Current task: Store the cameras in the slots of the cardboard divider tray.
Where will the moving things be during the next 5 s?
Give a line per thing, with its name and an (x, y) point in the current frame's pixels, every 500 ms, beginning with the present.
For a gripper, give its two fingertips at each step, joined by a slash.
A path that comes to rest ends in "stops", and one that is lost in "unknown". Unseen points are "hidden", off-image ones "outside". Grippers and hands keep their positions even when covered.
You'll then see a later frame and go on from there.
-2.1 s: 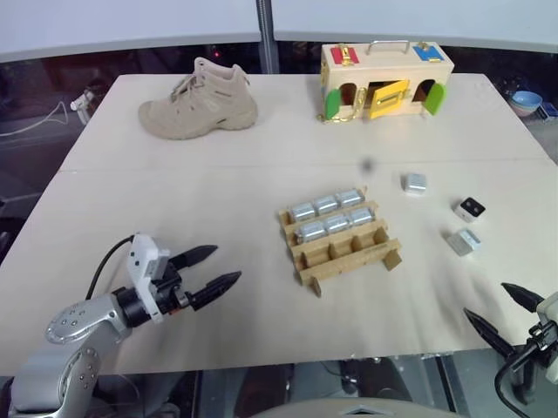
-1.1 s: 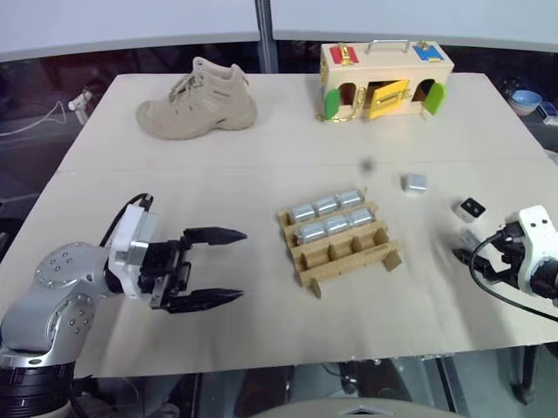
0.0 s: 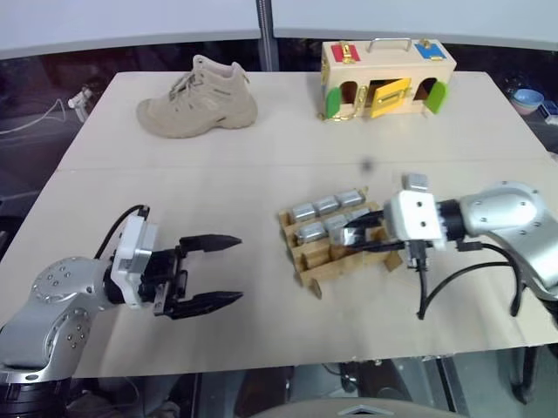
small silver cube camera: (347, 236) (332, 247) (323, 255) (323, 258) (322, 257) stops
silver cube camera with black face: hidden hidden (469, 209) (469, 209) (469, 209) (469, 209) hidden hidden hidden (442, 163) (358, 197)
left gripper: (242, 240)/(243, 294) (234, 245)/(239, 297) (230, 248)/(239, 299) (232, 245)/(242, 295) (241, 240)/(251, 291) (253, 235)/(262, 286) (252, 236)/(261, 287) (249, 239)/(258, 291) (251, 224)/(262, 269) (257, 195)/(271, 230) (342, 182)/(347, 179)
right gripper: (344, 226)/(345, 247) (327, 236)/(331, 257) (318, 244)/(323, 265) (319, 240)/(326, 272) (383, 210)/(375, 243) (480, 189)/(448, 192) (475, 197)/(443, 195) (473, 199)/(446, 197) (466, 186)/(442, 188) (456, 163)/(429, 172) (357, 179)/(351, 213)

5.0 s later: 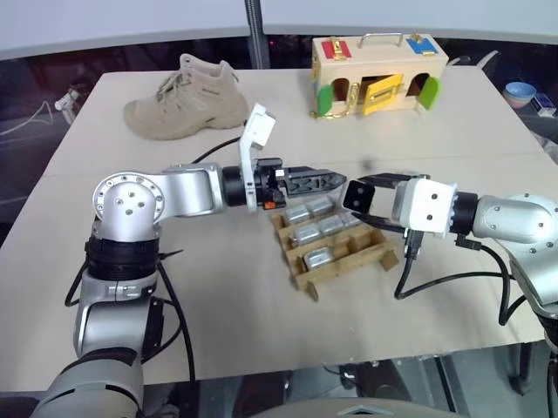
silver cube camera with black face: (358, 197) (350, 196) (353, 201) (367, 211) (363, 231) (351, 247) stops
left gripper: (342, 182)/(347, 179) (344, 188)/(349, 183) (350, 195)/(355, 190) (367, 207)/(373, 203) (363, 227)/(370, 223) (352, 246)/(358, 242) (354, 222)/(365, 230) (357, 159)/(378, 198) (294, 172)/(311, 211) (263, 176)/(279, 217) (267, 173)/(285, 212)
right gripper: (357, 179)/(351, 213) (353, 166)/(344, 215) (372, 156)/(364, 215) (417, 153)/(420, 208) (435, 156)/(443, 210) (434, 166)/(443, 219) (430, 169)/(434, 219) (420, 166)/(413, 210) (427, 171)/(407, 195) (431, 178)/(406, 186) (425, 173)/(400, 180)

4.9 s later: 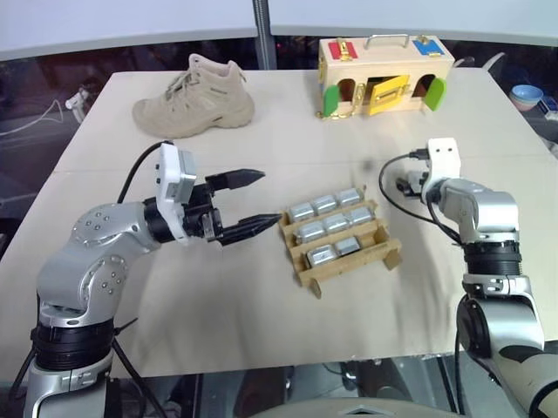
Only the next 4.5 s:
small silver cube camera: (417, 180) (412, 166) (342, 186) (334, 190) (359, 185) (375, 204) (373, 223) (372, 238) (378, 239) (383, 240)
left gripper: (266, 174)/(282, 215) (272, 169)/(294, 198) (331, 175)/(337, 174) (329, 177)/(334, 174) (355, 173)/(361, 168) (374, 193)/(381, 190) (375, 215)/(382, 212) (377, 233)/(385, 232) (303, 226)/(320, 238) (230, 220)/(255, 245)
right gripper: (425, 177)/(399, 182) (422, 160)/(403, 172) (338, 167)/(337, 203) (333, 171)/(331, 207) (390, 158)/(379, 207) (425, 167)/(421, 218) (429, 173)/(430, 225) (431, 179)/(438, 232) (447, 190)/(435, 231) (464, 200)/(432, 231)

